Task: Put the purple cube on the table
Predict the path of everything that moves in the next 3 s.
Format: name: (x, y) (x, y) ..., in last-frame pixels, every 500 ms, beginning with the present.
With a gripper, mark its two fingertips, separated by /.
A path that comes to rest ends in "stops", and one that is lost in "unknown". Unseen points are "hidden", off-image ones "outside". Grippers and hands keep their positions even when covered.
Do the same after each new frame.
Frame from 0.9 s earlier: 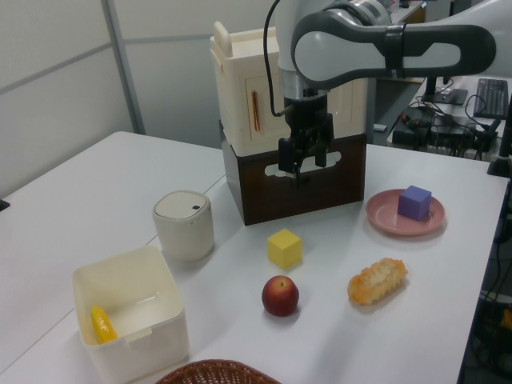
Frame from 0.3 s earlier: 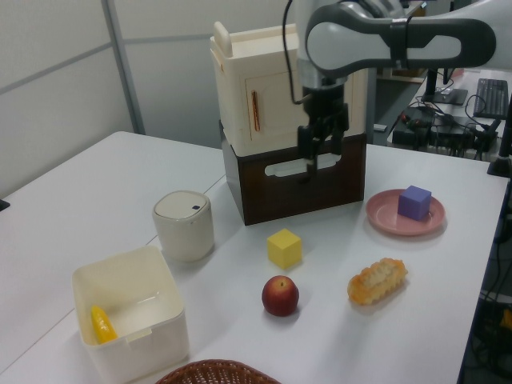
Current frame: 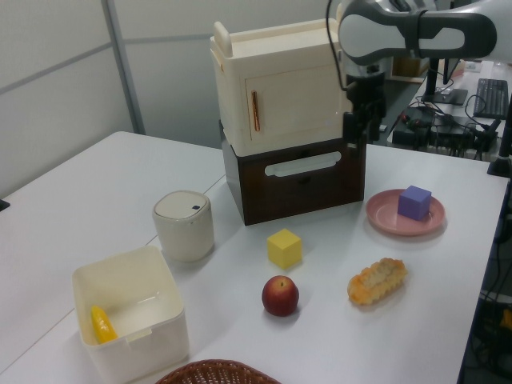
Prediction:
purple cube: (414, 203) (414, 203) (414, 203) (414, 204) (409, 204) (375, 210) (334, 233)
gripper: (372, 140)/(354, 157) (413, 157)/(397, 174) (420, 173)/(404, 190) (423, 190)/(409, 209) (421, 198)/(413, 209) (384, 194)/(374, 206) (333, 209)/(315, 230)

